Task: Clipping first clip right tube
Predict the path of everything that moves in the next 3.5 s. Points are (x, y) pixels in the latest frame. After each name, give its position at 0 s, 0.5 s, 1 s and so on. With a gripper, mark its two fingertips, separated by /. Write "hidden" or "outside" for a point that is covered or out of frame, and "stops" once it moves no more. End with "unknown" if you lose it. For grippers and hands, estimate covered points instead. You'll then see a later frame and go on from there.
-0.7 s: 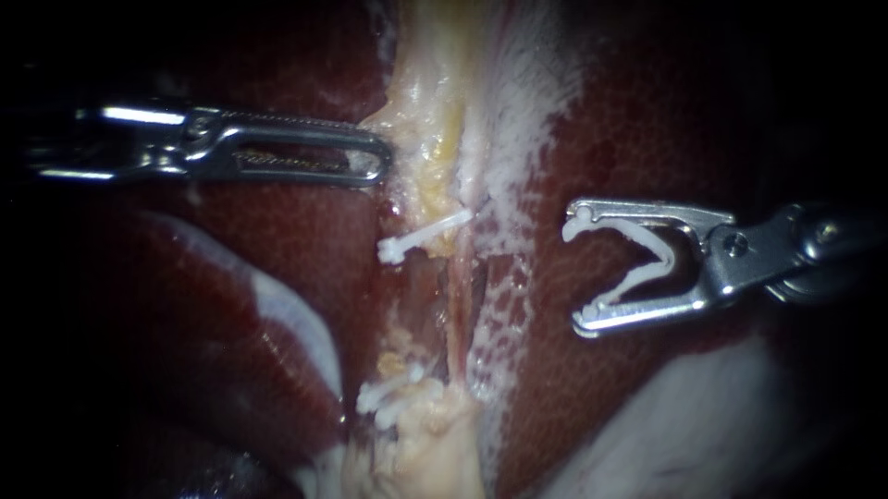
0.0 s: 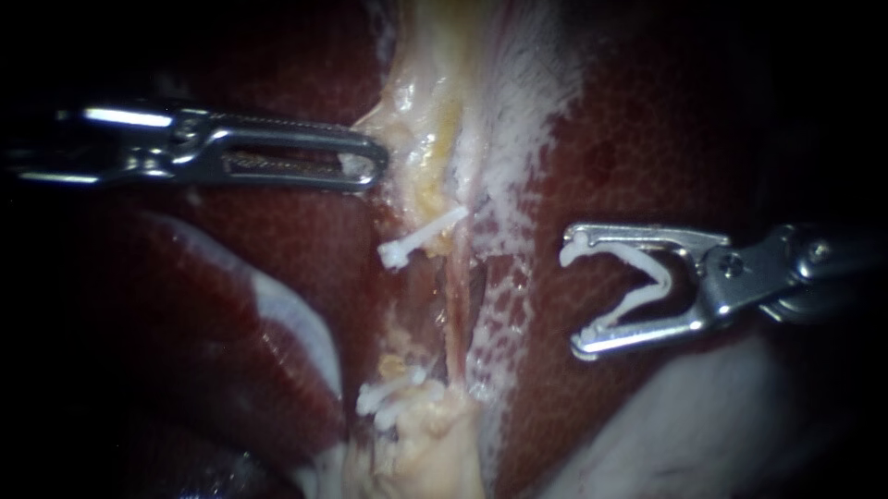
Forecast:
white surgical clip: (616, 287) (571, 304) (525, 320) (480, 337) (468, 353) (460, 367) (457, 377) (454, 386)
pale yellow gallbladder: (429, 119) (413, 119) (396, 118) (380, 118) stops
left gripper: (384, 169)/(382, 154) (360, 158)/(356, 143) (335, 148)/(331, 133) (311, 137)/(305, 122) stops
right gripper: (563, 233)/(573, 349) (521, 254)/(530, 361) (479, 275)/(486, 373) (437, 297)/(443, 385) (417, 318)/(432, 406) (404, 338)/(426, 423) (401, 354)/(424, 434) (399, 371)/(423, 444)

